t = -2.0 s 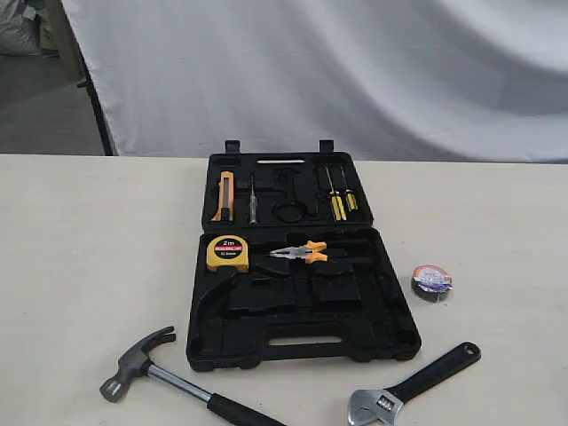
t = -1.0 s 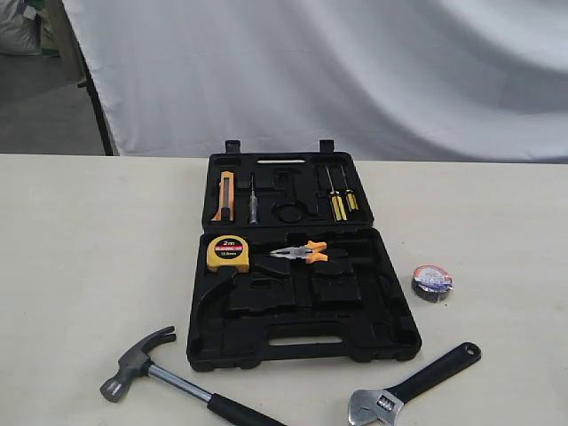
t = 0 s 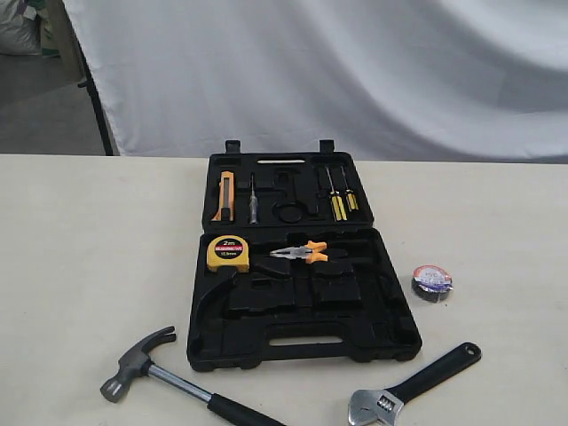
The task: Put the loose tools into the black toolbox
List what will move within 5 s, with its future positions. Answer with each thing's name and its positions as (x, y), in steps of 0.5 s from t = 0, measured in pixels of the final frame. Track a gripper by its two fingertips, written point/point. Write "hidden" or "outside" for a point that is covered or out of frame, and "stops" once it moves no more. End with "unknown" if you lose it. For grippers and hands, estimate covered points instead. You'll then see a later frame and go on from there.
roll of electrical tape: (431, 283) (431, 283) (431, 283) (431, 283) (431, 283) (431, 283) (439, 285) (446, 284) (420, 256) (334, 176) hidden
robot's right gripper: outside outside outside (384, 188)/(384, 188) (421, 242)/(421, 242) (438, 239)/(438, 239) (402, 268)/(466, 259) (424, 281)/(470, 281) (416, 238)/(457, 240) (303, 158)/(338, 160) (282, 188)/(315, 187)

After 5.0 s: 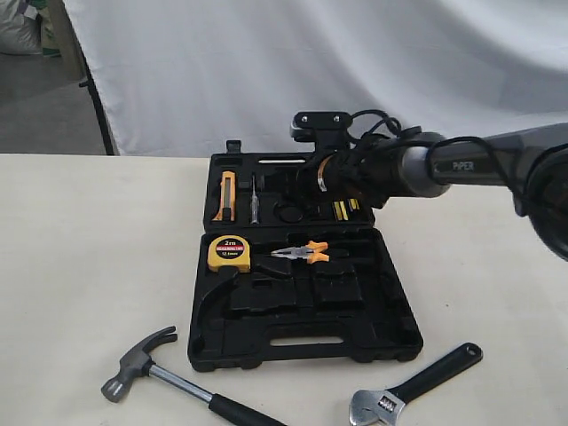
robot's right gripper: (282, 188)/(315, 187) (269, 206)/(301, 201) (274, 203)/(306, 199) (269, 202)/(311, 198) (288, 151)/(326, 149) (378, 118)/(379, 118) (346, 175)/(346, 175) (247, 261)/(266, 244) (181, 306)/(218, 276) (138, 319)/(178, 285) (122, 350)/(163, 314)

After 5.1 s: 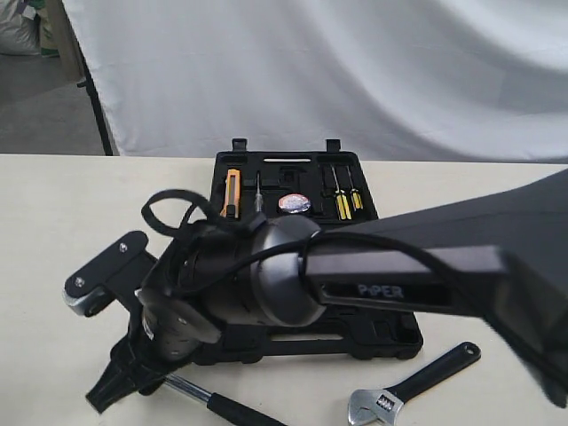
claw hammer: (186, 384) (178, 387) (203, 361) (272, 282) (307, 287) (306, 290) (306, 290) (302, 307) stops
robot's right gripper: (133, 369)/(172, 331) (156, 386)/(169, 374) (153, 358)/(165, 344) (226, 260)/(232, 247) (253, 293)/(254, 280) (249, 309)/(248, 295) (249, 311)/(247, 293) (238, 299)/(239, 259) (254, 270)/(261, 250) (266, 300)/(266, 300) (257, 259)/(257, 259)

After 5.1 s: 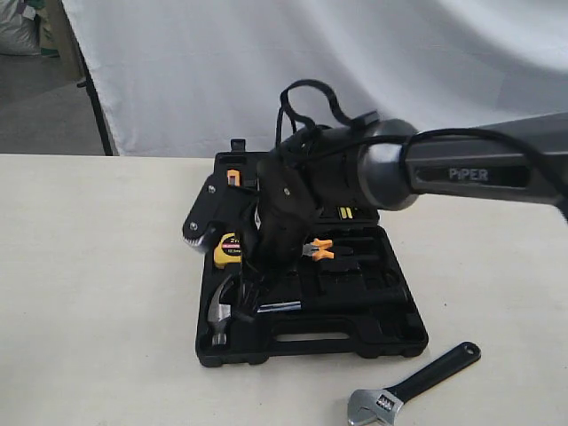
robot's right gripper: (261, 276)/(261, 276) (260, 269)/(260, 269) (270, 314)/(270, 314) (268, 313)/(268, 313) (259, 301)/(259, 301) (262, 322)/(262, 322) (253, 289)/(254, 289) (265, 316)/(265, 316) (274, 285)/(274, 285) (282, 259)/(282, 259) (329, 330)/(329, 330)

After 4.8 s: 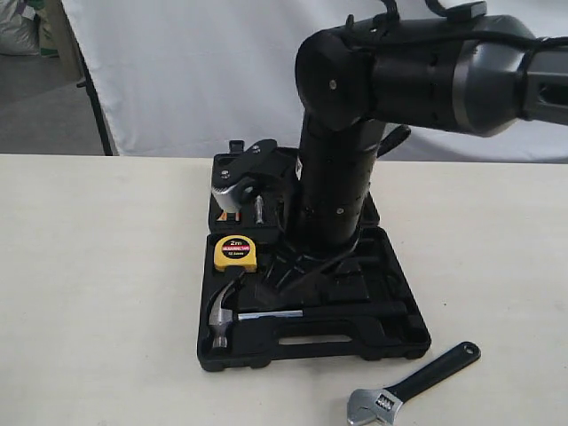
adjustable wrench: (412, 387) (412, 387) (412, 387) (412, 387) (412, 387) (411, 402) (410, 420) (318, 415) (295, 413) stops
robot's right gripper: (306, 288)/(306, 288) (382, 412)/(382, 411) (407, 417)/(409, 413) (367, 424)/(392, 365) outside/(378, 366) outside/(386, 394) outside outside outside/(249, 394) outside/(247, 383) outside/(235, 405)

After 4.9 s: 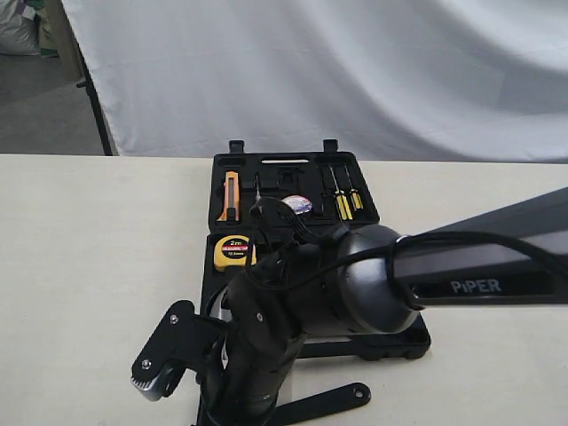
adjustable wrench: (295, 413) (297, 420) (312, 407) (317, 351) (306, 333) (313, 298) (318, 276) stops
robot's right gripper: outside/(237, 405) outside/(230, 412) (233, 412)/(255, 374) (248, 335)/(273, 308) (233, 307)/(260, 284) (251, 275)/(272, 252) (262, 281)/(271, 253) (263, 279)/(274, 252) (255, 273)/(276, 231) (304, 268)/(305, 267) (306, 250)/(306, 250)

